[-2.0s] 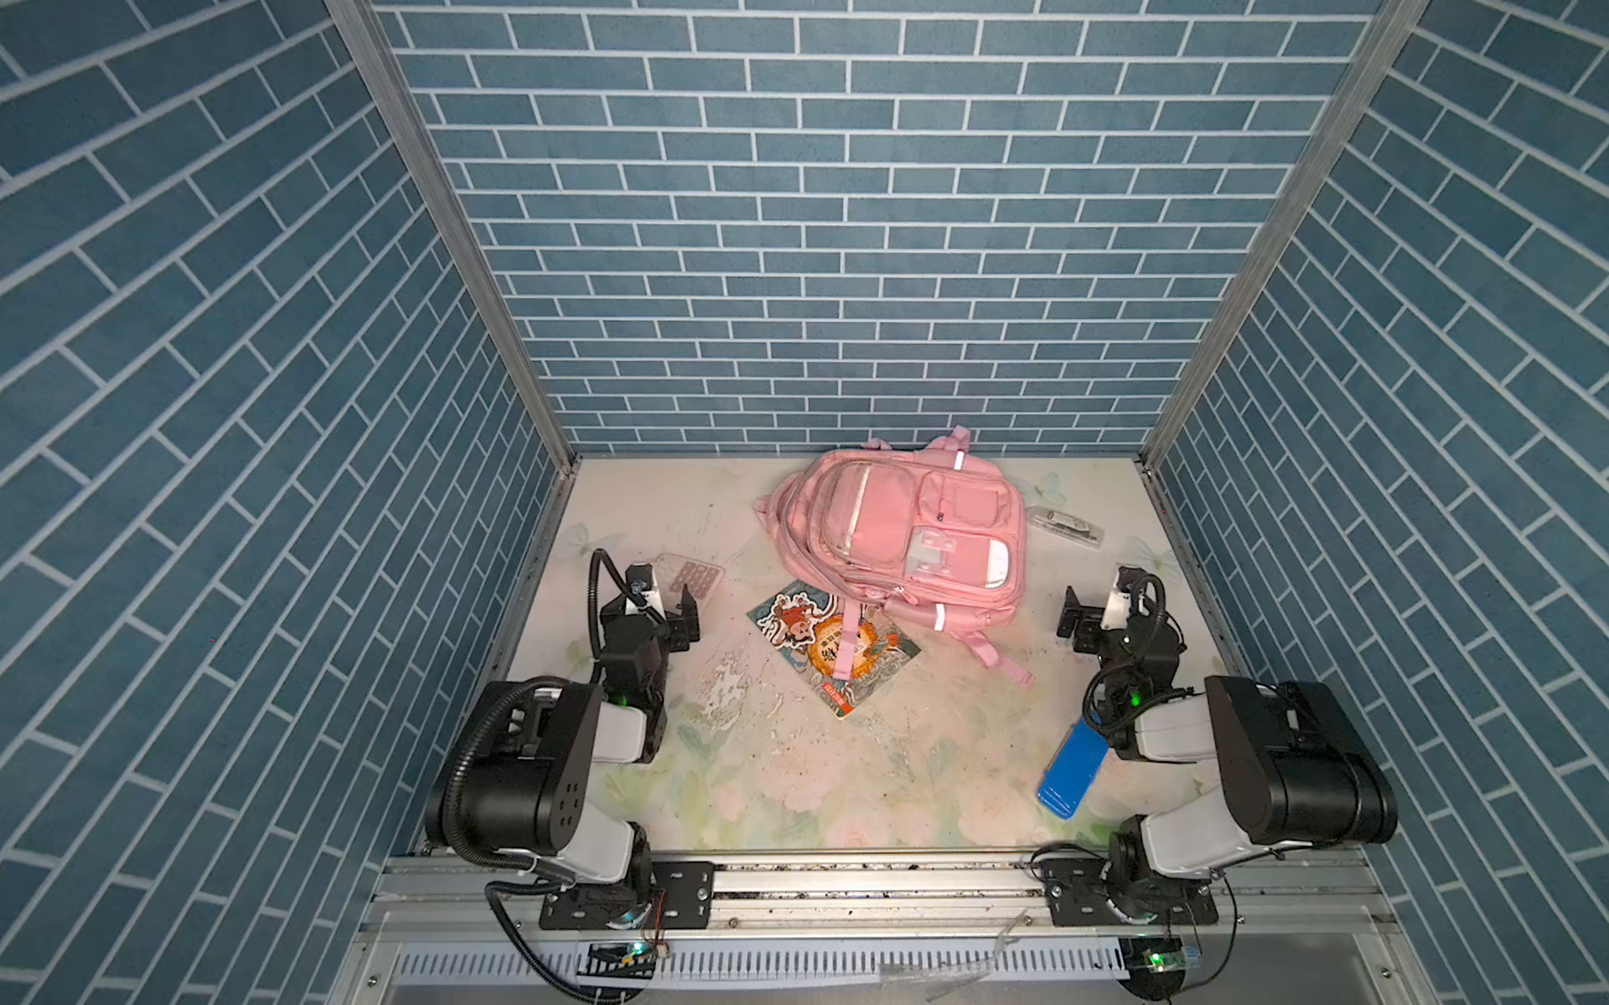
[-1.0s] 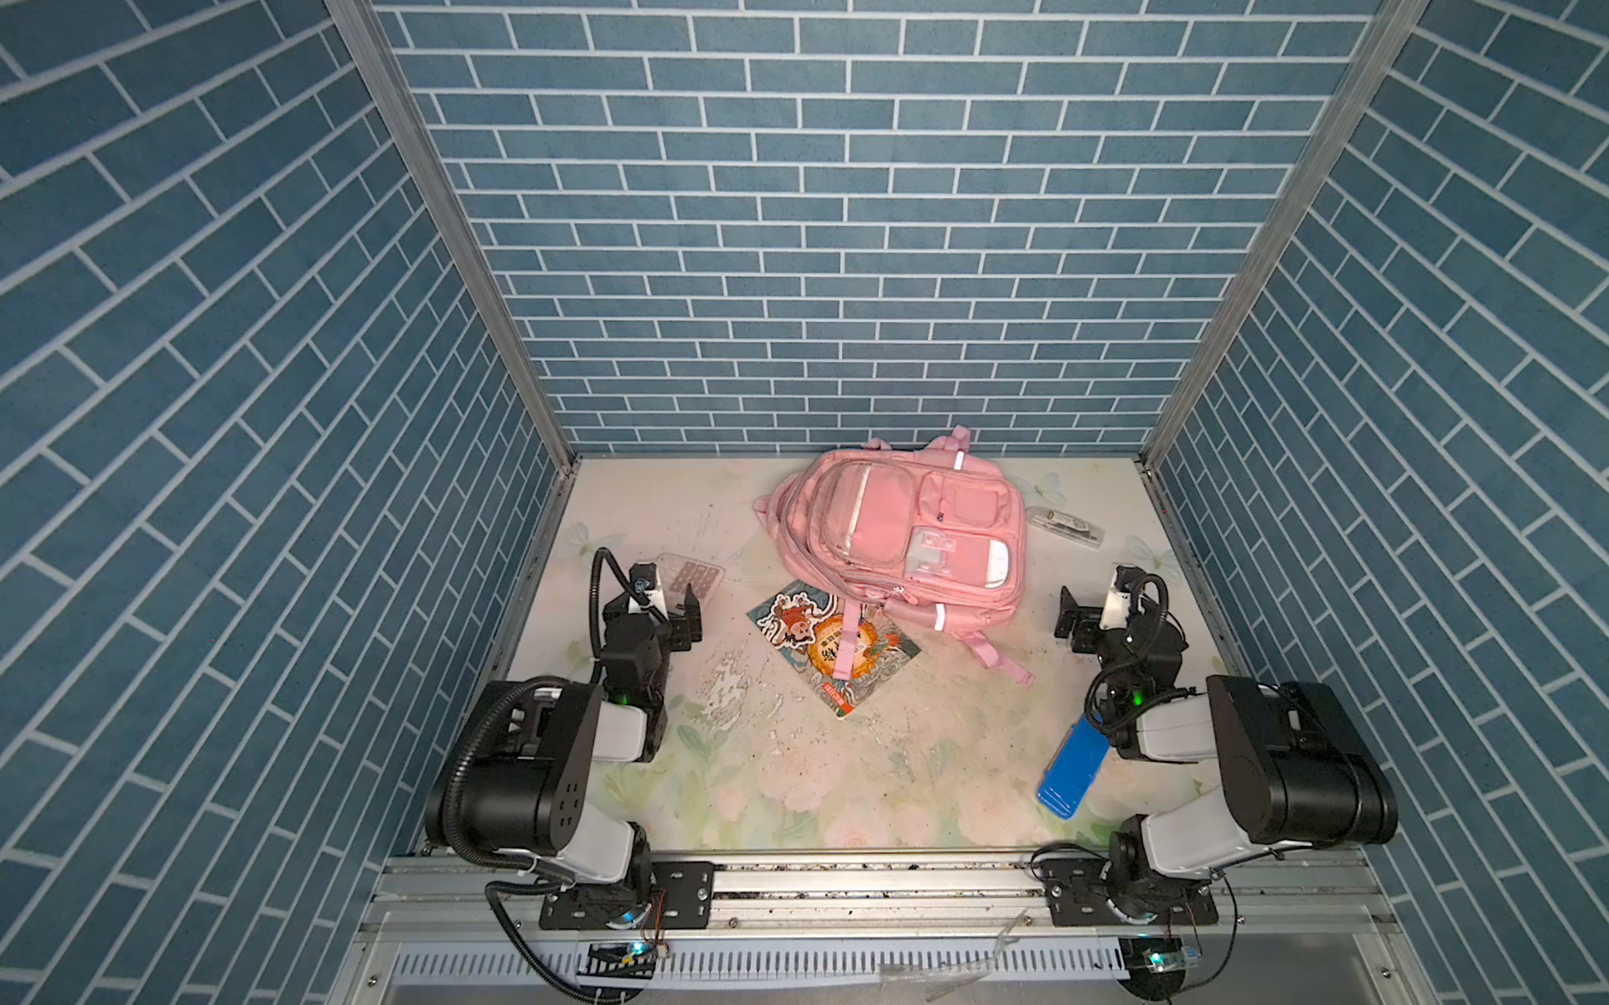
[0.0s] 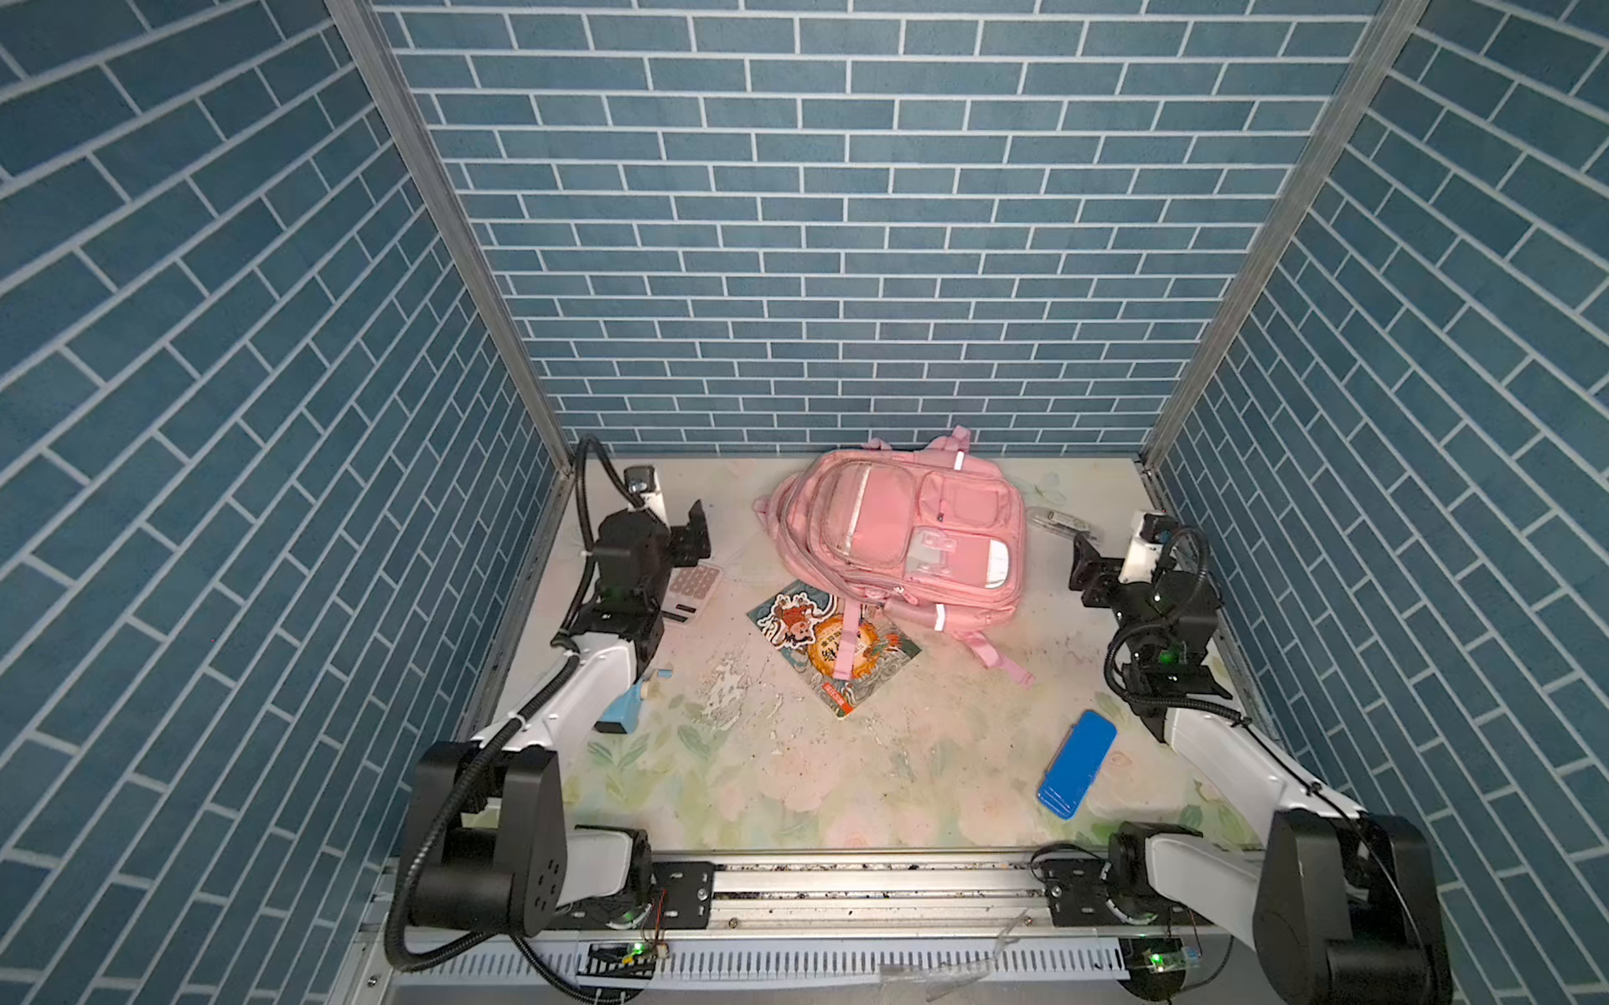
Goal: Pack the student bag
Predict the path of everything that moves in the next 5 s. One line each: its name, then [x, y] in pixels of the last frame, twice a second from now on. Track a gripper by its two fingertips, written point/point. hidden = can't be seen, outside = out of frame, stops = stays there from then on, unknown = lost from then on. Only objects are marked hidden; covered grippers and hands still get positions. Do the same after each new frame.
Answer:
colorful picture book: [832, 646] [832, 646] [832, 646] [835, 661] [837, 688] stops
robot's left gripper: [646, 506]/[702, 504] [746, 520]/[788, 511] [781, 529]/[813, 519] [799, 550]/[801, 549] [822, 567]/[824, 566] [822, 554]/[824, 553] stops
robot's right gripper: [1074, 537]/[1125, 540] [974, 593]/[1012, 590] [963, 622]/[999, 621] [964, 636]/[1000, 636] [994, 613]/[1028, 612] [968, 638]/[995, 625] [946, 656]/[964, 644] [940, 648]/[953, 639] [937, 644]/[946, 637] [928, 624]/[930, 623] [922, 604]/[924, 603]

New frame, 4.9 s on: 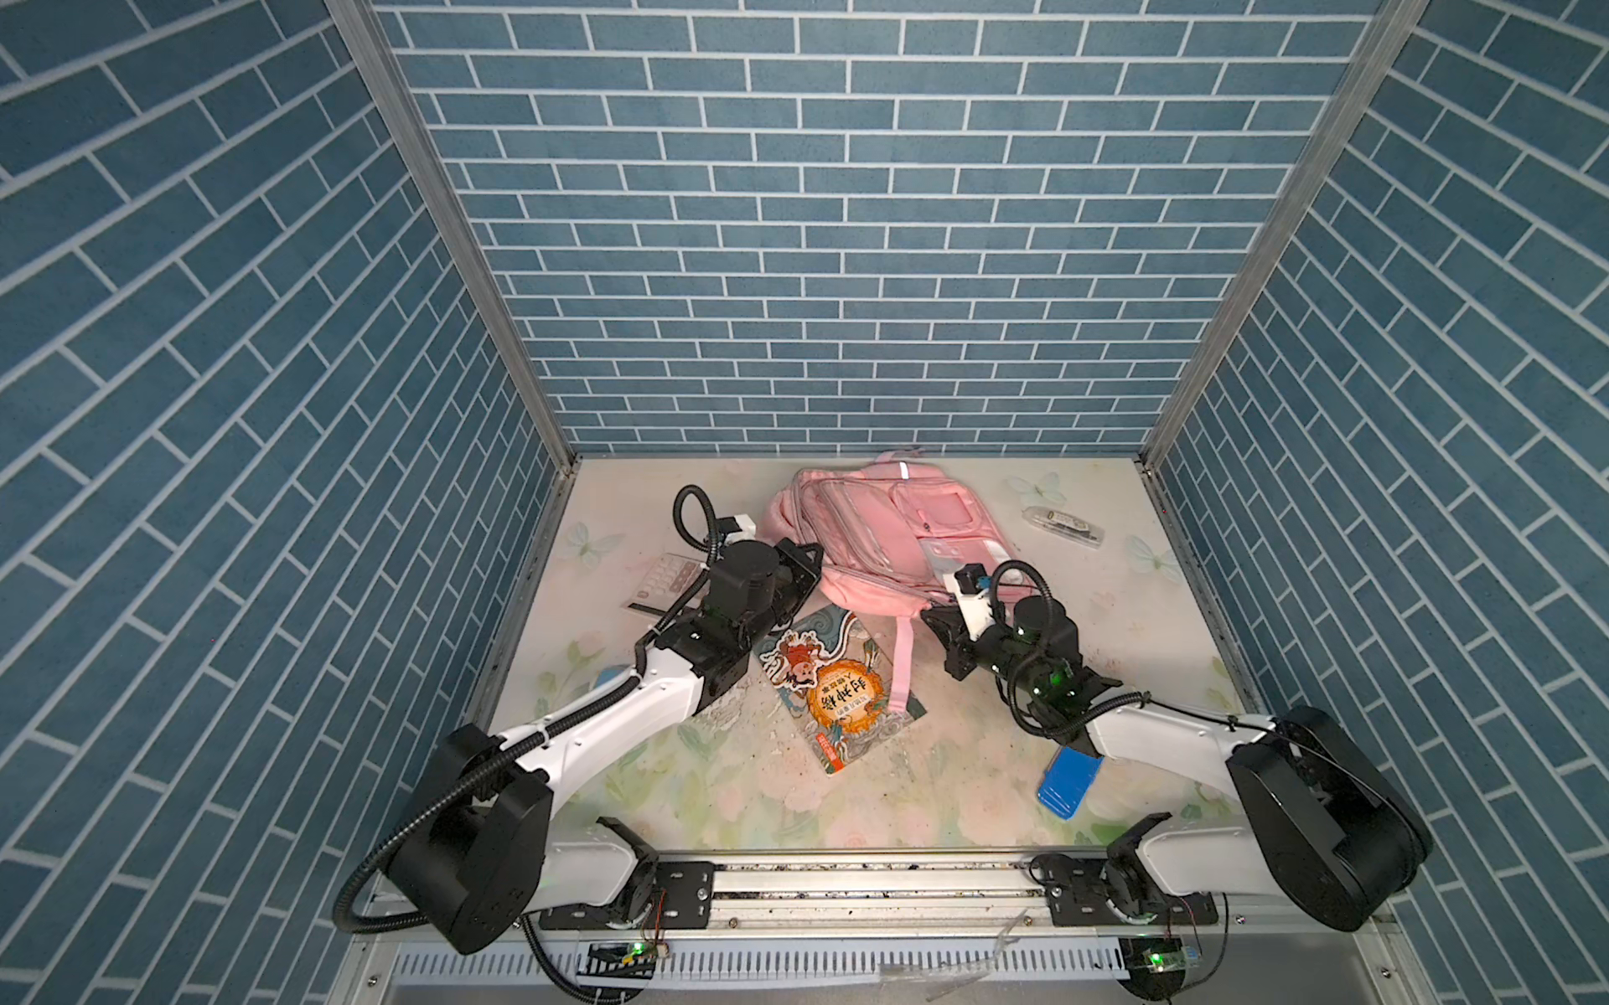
pink backpack: [895, 540] [862, 543] [864, 546] [872, 558] [880, 563] [882, 560] [882, 560] [882, 558] [882, 555] [887, 567] [885, 580]
robot's left gripper: [821, 550]/[822, 548] [833, 584]/[835, 583] [839, 585]/[841, 583] [828, 595]/[854, 577] [810, 585]/[843, 610] [831, 627]/[838, 671] [841, 631]/[843, 669] [847, 637]/[850, 653] [855, 633]/[855, 635] [880, 641]/[881, 643] [933, 631]/[935, 633]
robot's right gripper: [923, 612]/[925, 611] [932, 581]/[933, 580] [909, 620]/[910, 619] [925, 626]/[926, 625] [953, 633]/[954, 632] [954, 636]/[955, 636] [950, 639]/[951, 638] [951, 642]/[951, 641] [946, 626]/[947, 626] [921, 640]/[922, 639] [954, 621]/[955, 620]

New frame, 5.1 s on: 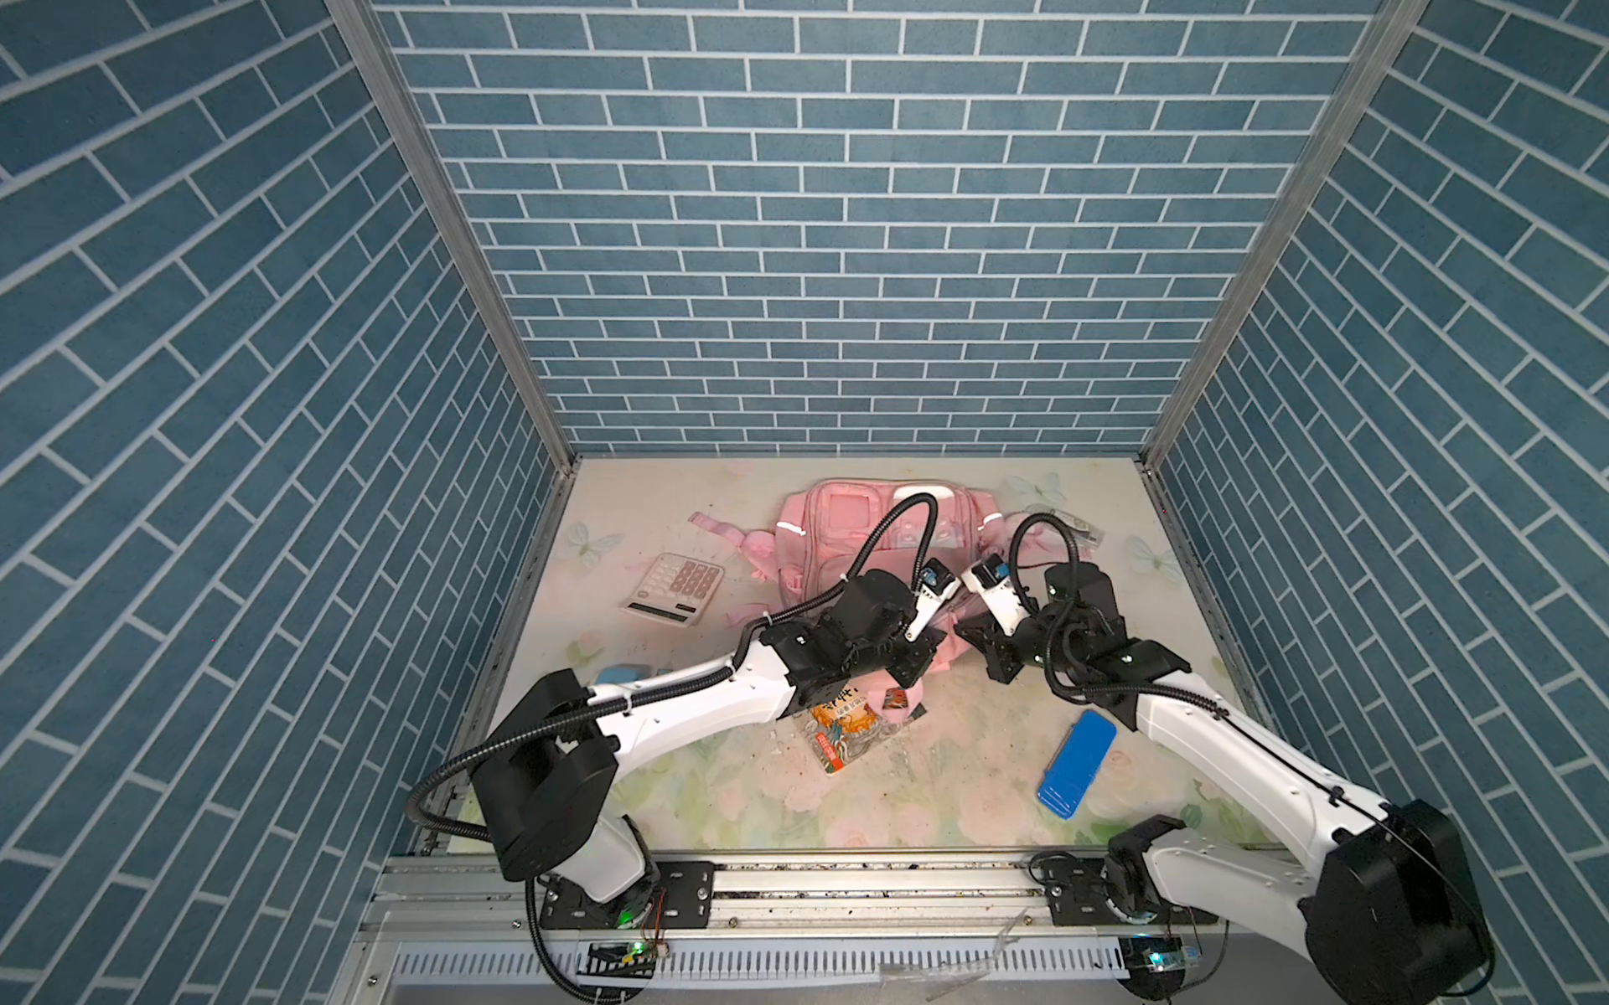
robot's left gripper: [930, 623]/[946, 638] [892, 571]/[911, 601] [894, 606]/[906, 641] [908, 609]/[909, 612] [909, 594]/[911, 597] [905, 591]/[906, 594] [898, 579]/[899, 582] [895, 571]/[897, 573] stops
robot's right gripper: [955, 631]/[956, 630] [954, 654]/[954, 654] [954, 654]/[954, 654] [959, 650]/[959, 650] [961, 643]/[962, 643] [949, 646]/[958, 636] [942, 658]/[952, 645] [943, 662]/[954, 649] [947, 668]/[958, 655] [938, 667]/[944, 660] [939, 657]/[943, 652]

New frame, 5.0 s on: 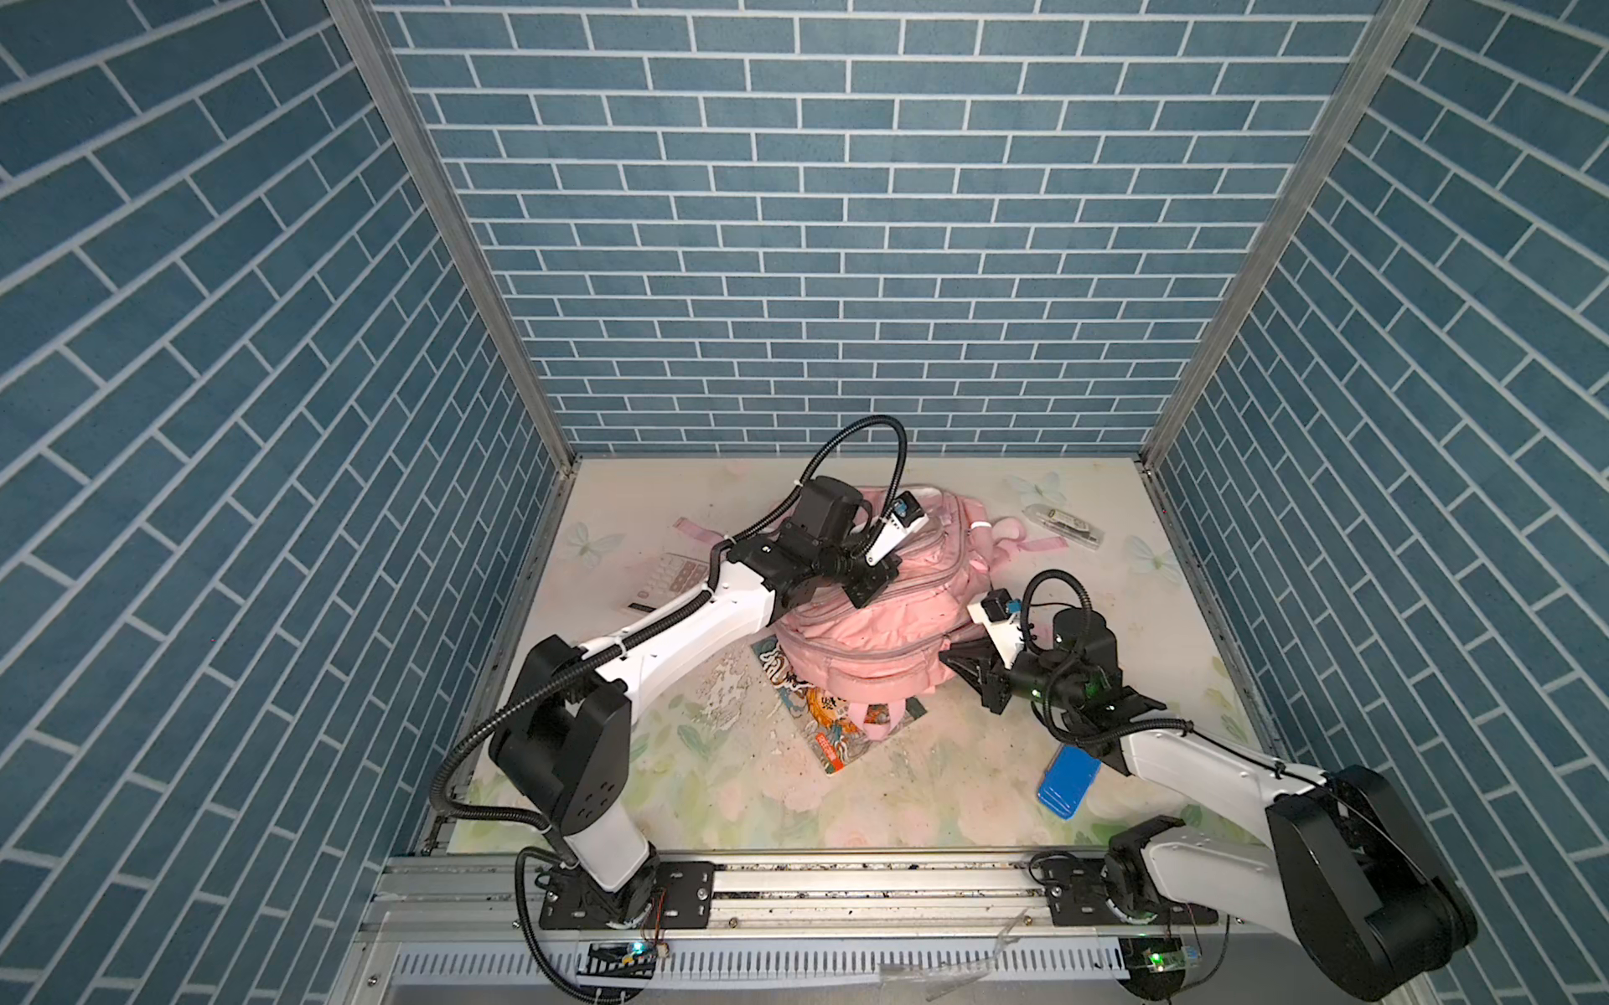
pink backpack: [882, 593] [882, 590] [885, 575] [888, 561] [892, 553] [895, 545] [892, 535] [901, 530] [908, 538] [915, 550] [919, 552]
robot's left gripper: [899, 559]/[901, 561] [902, 553]/[904, 556] [903, 522]/[905, 523] [906, 502]/[909, 503] [907, 493]/[909, 494] [919, 474]/[922, 473] [918, 455]/[921, 453] [919, 445]/[922, 444] [930, 471]/[934, 471] [904, 511]/[930, 529] [910, 559]/[935, 589]
robot's right gripper: [939, 657]/[943, 652] [942, 647]/[945, 644] [952, 602]/[954, 601] [926, 602]/[928, 600] [919, 601]/[922, 601] [976, 553]/[979, 553] [942, 571]/[944, 570] [909, 571]/[911, 571] [947, 597]/[949, 596] [967, 612]/[969, 611] [970, 616]/[972, 615]

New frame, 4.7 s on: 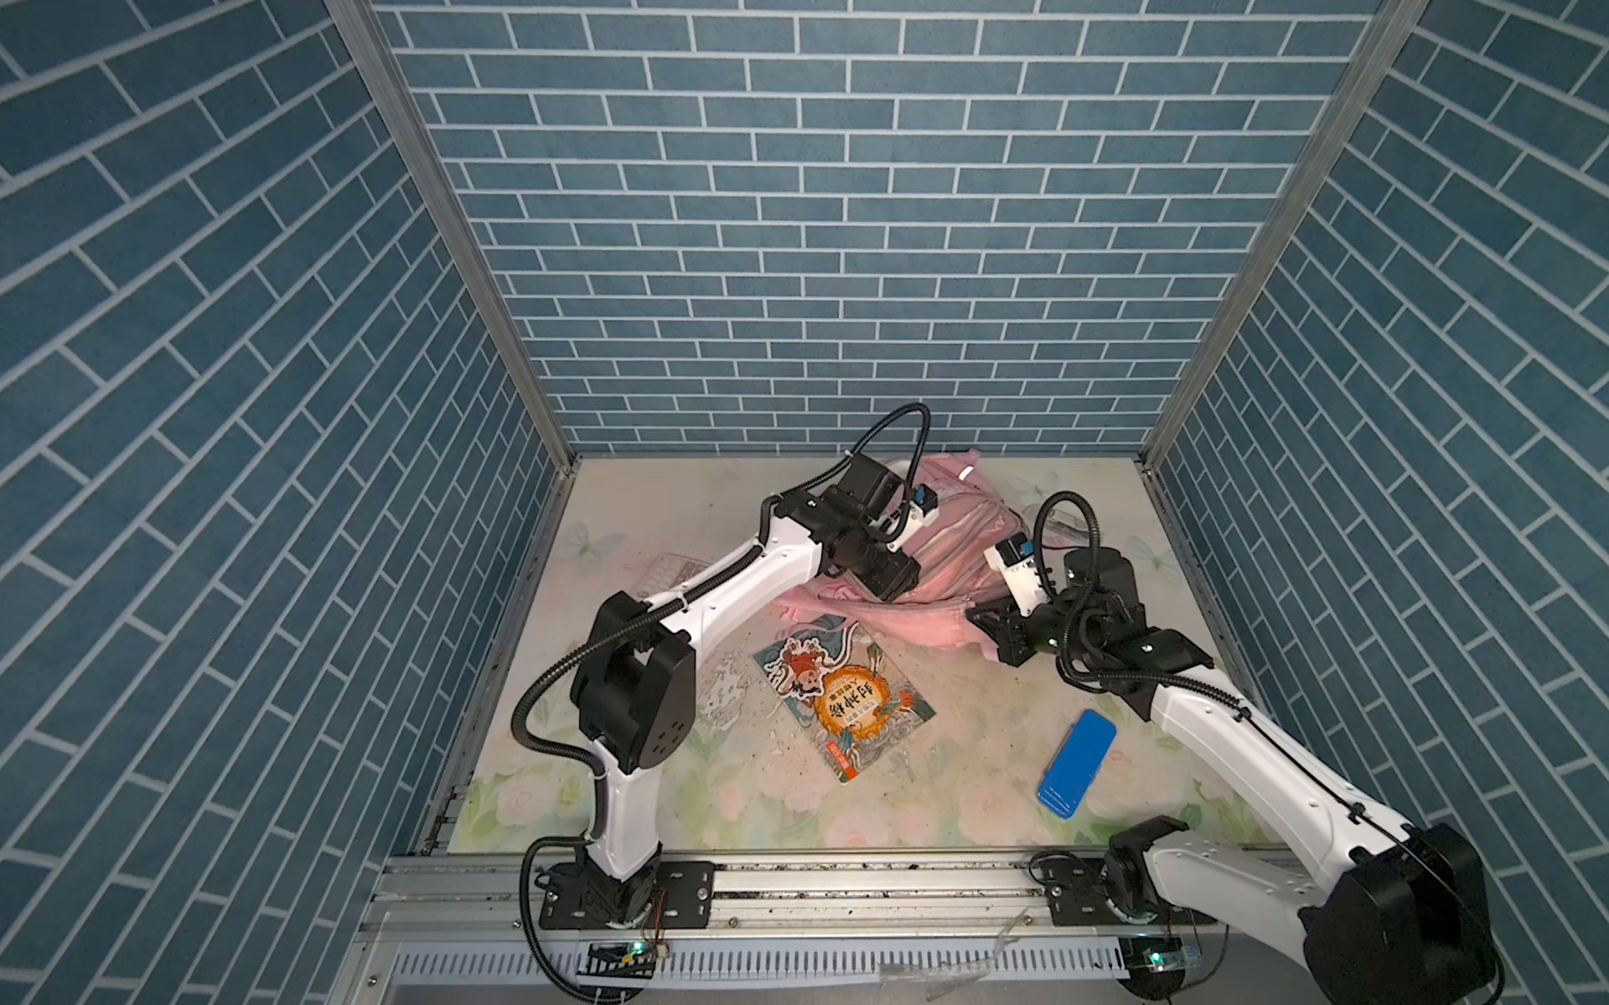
pink backpack: [918, 555] [919, 551] [920, 544] [922, 536] [921, 516] [921, 502] [923, 497] [925, 492] [931, 475] [938, 471] [940, 494]
robot's left gripper: [890, 559]/[916, 584] [908, 555]/[933, 584] [930, 552]/[933, 553] [936, 503]/[939, 504] [927, 473]/[930, 473] [922, 419]/[925, 418] [909, 409]/[912, 408] [903, 422]/[906, 421] [906, 391]/[909, 390] [919, 390]/[922, 388] [918, 402]/[921, 401]
robot's right gripper: [969, 613]/[971, 612] [971, 619]/[973, 617] [989, 599]/[991, 598] [956, 589]/[958, 588] [967, 566]/[969, 565] [930, 543]/[933, 541] [910, 531]/[913, 530] [877, 545]/[879, 544] [866, 544]/[868, 543] [844, 557]/[846, 556] [834, 565]/[860, 544]

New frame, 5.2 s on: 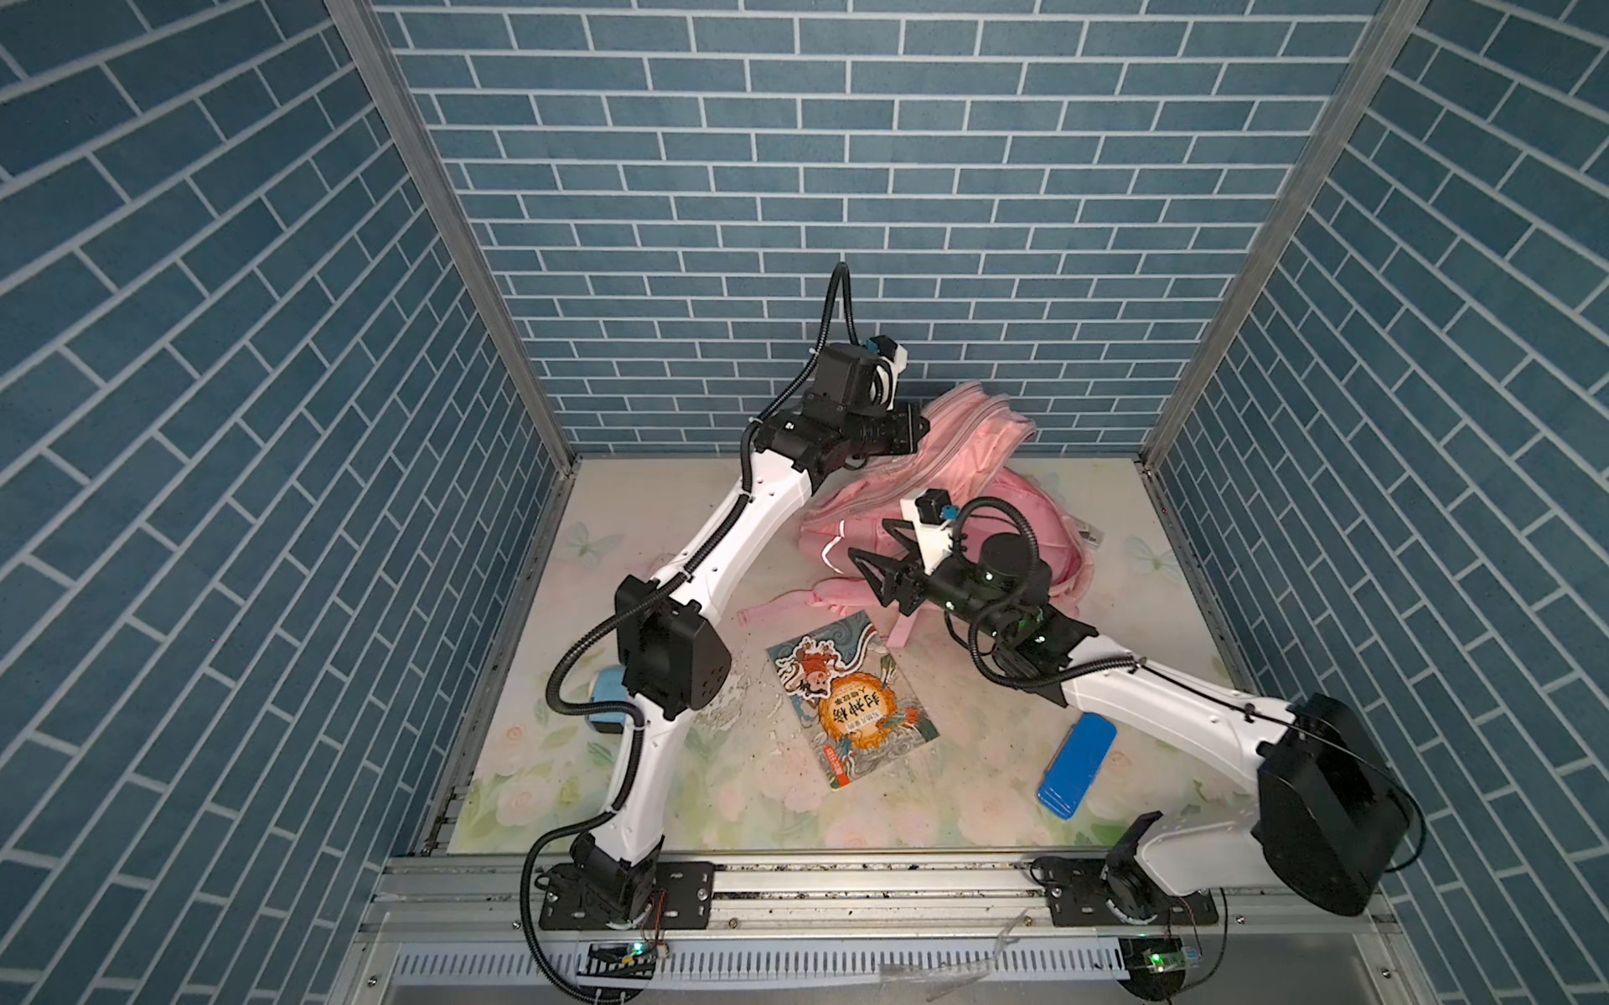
pink backpack: [940, 508] [931, 525] stops
colorful picture book: [852, 698] [852, 698] [852, 698] [852, 698] [852, 698] [850, 698] [847, 701] [820, 648] [846, 639] [872, 630] [898, 621]
robot's left gripper: [925, 423]/[928, 423] [924, 448]/[936, 451] [809, 485]/[852, 472] [768, 650]/[803, 626] [779, 673]/[809, 647] [784, 675]/[811, 650] [781, 677]/[808, 653] [721, 575]/[767, 570] [766, 539]/[809, 581] [828, 538]/[856, 594] [855, 575]/[859, 585]
robot's right gripper: [849, 552]/[881, 525] [921, 550]/[954, 534] [920, 625]/[946, 615] [901, 675]/[927, 670] [889, 671]/[913, 670] [870, 670]/[889, 671] [874, 669]/[877, 669] [838, 611]/[839, 611] [890, 576]/[891, 574] [918, 593]/[919, 591] [918, 596]/[919, 593]

